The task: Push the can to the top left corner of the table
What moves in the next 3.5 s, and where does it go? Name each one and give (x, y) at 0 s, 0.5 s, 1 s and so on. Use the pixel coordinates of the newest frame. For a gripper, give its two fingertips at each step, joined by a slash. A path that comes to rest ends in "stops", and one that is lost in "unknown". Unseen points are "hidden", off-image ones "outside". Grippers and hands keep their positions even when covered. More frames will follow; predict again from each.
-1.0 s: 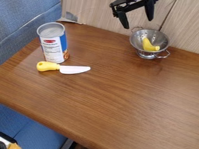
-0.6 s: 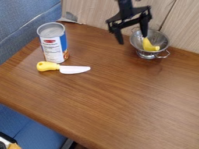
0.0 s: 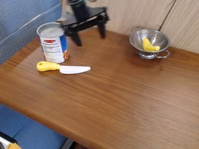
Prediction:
blue and white food can: (53, 43) (53, 42) (53, 39) (55, 36) (56, 32) (57, 27) stops
black robot gripper: (80, 46)/(103, 38) (60, 54)/(85, 47) (54, 50)/(78, 45) (54, 46)/(76, 43) (58, 40)/(79, 38) (59, 35)/(79, 33) (61, 35)/(81, 32) (65, 37)/(87, 35)

